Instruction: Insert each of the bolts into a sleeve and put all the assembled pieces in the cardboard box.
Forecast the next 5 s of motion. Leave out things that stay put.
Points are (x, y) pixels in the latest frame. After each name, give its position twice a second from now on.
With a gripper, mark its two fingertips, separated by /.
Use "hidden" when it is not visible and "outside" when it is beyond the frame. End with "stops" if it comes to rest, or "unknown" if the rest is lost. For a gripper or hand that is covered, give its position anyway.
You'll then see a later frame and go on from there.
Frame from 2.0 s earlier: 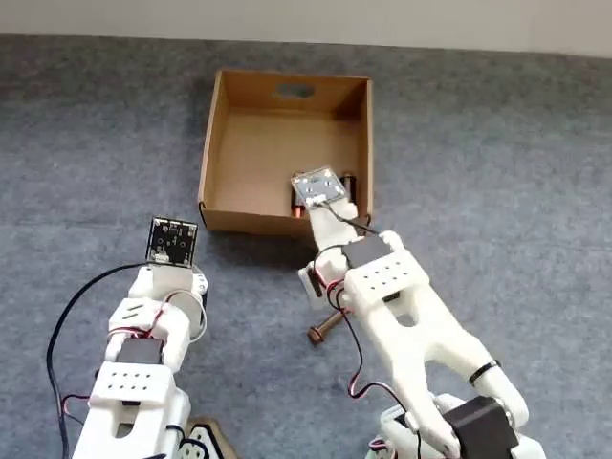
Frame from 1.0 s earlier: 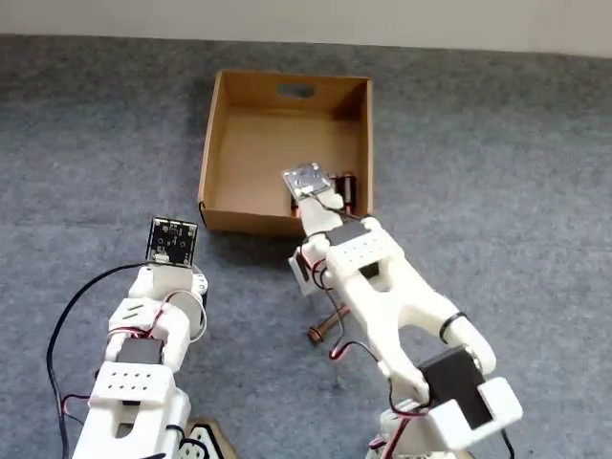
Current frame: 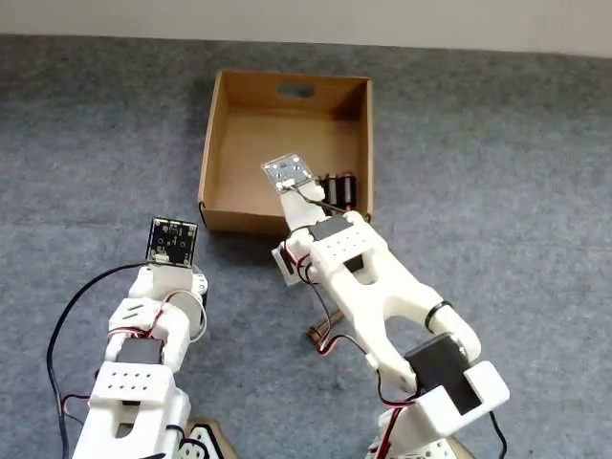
right gripper: (306, 281)/(329, 272) (306, 282)/(327, 273) (309, 285)/(327, 277) (329, 281)/(345, 276) (376, 290)/(392, 287) (414, 317)/(430, 317) (413, 321)/(429, 321) (413, 325)/(429, 325) (417, 327)/(434, 328) (423, 330)/(440, 330) (434, 337)/(451, 340)

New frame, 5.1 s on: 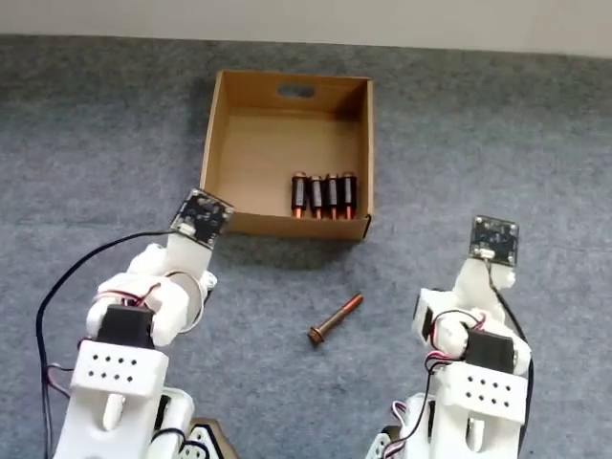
copper-coloured bolt: (336, 319) (336, 319) hidden hidden hidden (236, 321) (235, 322) (236, 319) (245, 307) (259, 293) (263, 293)
left gripper: (184, 286)/(191, 290) (253, 291)/(259, 299) (296, 302)/(304, 316) (317, 316)/(328, 336) (300, 322)/(307, 334) (220, 315)/(219, 324) (214, 310)/(212, 323) (212, 302)/(208, 317) (222, 291)/(225, 300) (234, 281)/(253, 282) (245, 283)/(263, 283)
right gripper: (436, 339)/(453, 342) (444, 343)/(460, 348) (447, 344)/(464, 350) stops

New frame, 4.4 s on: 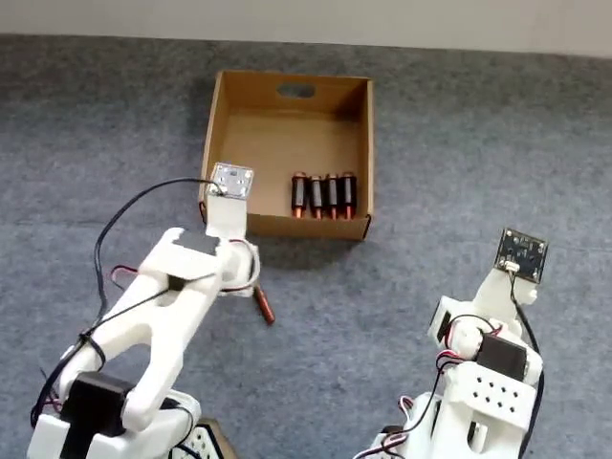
copper-coloured bolt: (258, 294) (263, 293) (267, 292) (262, 290) (248, 296) (241, 304) (246, 300) (248, 296) (245, 287) (241, 275) (251, 178)
black sleeve: hidden hidden hidden hidden hidden hidden hidden hidden hidden (389, 268) (340, 230)
left gripper: (231, 281)/(251, 282) (243, 282)/(261, 283) (255, 284)/(271, 284) (250, 279)/(265, 278) (247, 282)/(259, 285) (245, 287)/(257, 296) (247, 286)/(260, 295) (251, 281)/(261, 288) (249, 270)/(259, 277) (246, 256)/(256, 263) (245, 172)/(262, 176)
right gripper: (448, 344)/(465, 351) (448, 344)/(465, 351) (448, 344)/(465, 351) (448, 344)/(465, 351) (448, 344)/(465, 351) (448, 344)/(465, 351) (448, 344)/(465, 351) (448, 344)/(465, 351) (421, 316)/(441, 319) (376, 269)/(401, 266) (326, 230)/(353, 224)

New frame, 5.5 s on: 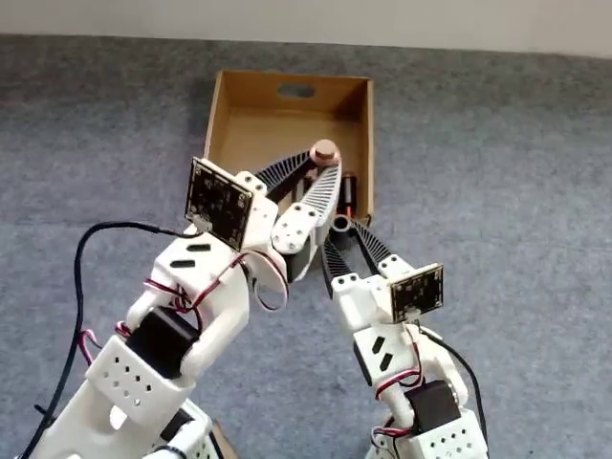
copper-coloured bolt: (323, 167) (346, 176) (350, 177) (346, 203) (340, 230) (339, 235) (343, 244) (358, 201) (311, 172) (275, 177) hidden
black sleeve: (341, 230) (341, 230) hidden hidden (340, 232) (339, 237) (343, 247) (358, 204) (310, 166) hidden hidden
left gripper: (315, 156)/(336, 164) (338, 163)/(360, 172) (342, 165)/(364, 173) (338, 189)/(362, 200) (311, 215)/(347, 231) (225, 238)/(271, 248) (178, 289)/(192, 291) (177, 306)/(185, 309) (148, 303)/(157, 302) stops
right gripper: (327, 231)/(354, 224) (327, 231)/(354, 224) (328, 231)/(355, 224) (328, 231)/(354, 224) (327, 231)/(353, 225) (325, 236)/(352, 229) (329, 246)/(356, 241) (341, 202)/(372, 196) (301, 167)/(321, 167) (268, 174)/(285, 174) (266, 189)/(283, 189)

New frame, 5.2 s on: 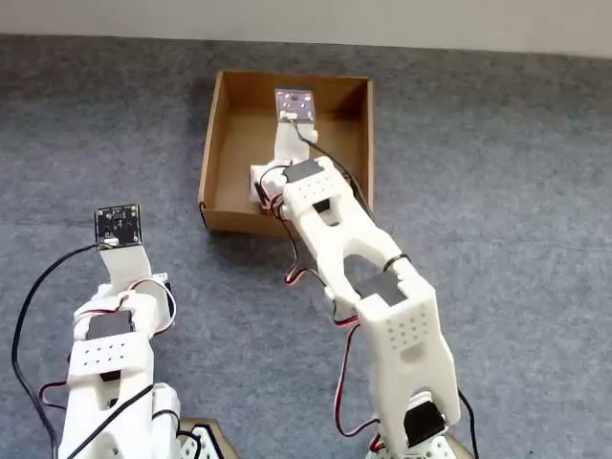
left gripper: (146, 300)/(155, 299) (146, 300)/(155, 299) (146, 300)/(155, 299) (146, 300)/(155, 299) (146, 301)/(155, 300) (146, 301)/(155, 300) (146, 301)/(155, 300) (147, 301)/(156, 300) (151, 301)/(160, 300) (153, 293)/(162, 293) (166, 295)/(174, 295)
right gripper: (269, 192)/(285, 192) (276, 193)/(294, 193) (281, 182)/(302, 182) (341, 158)/(362, 163) (383, 185)/(407, 191) (406, 235)/(427, 240) (394, 247)/(407, 248) (381, 260)/(388, 258) (372, 281)/(379, 279) (366, 304)/(373, 302) (367, 316)/(374, 314)

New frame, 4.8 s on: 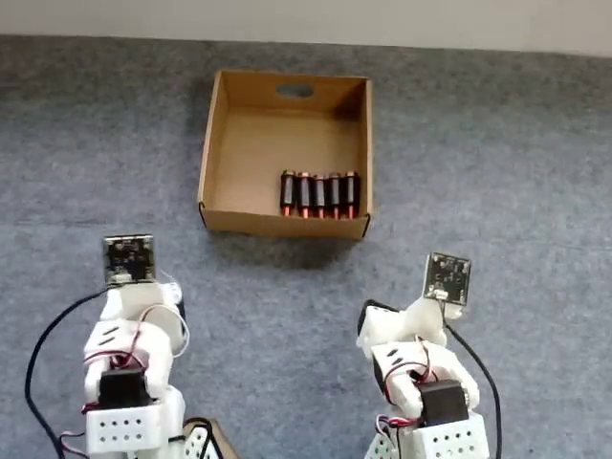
left gripper: (153, 273)/(162, 273) (179, 324)/(186, 325) (179, 344)/(186, 345) stops
right gripper: (366, 304)/(373, 302) (368, 327)/(375, 326) (368, 327)/(375, 326) (371, 328)/(378, 328) (376, 330)/(382, 331) stops

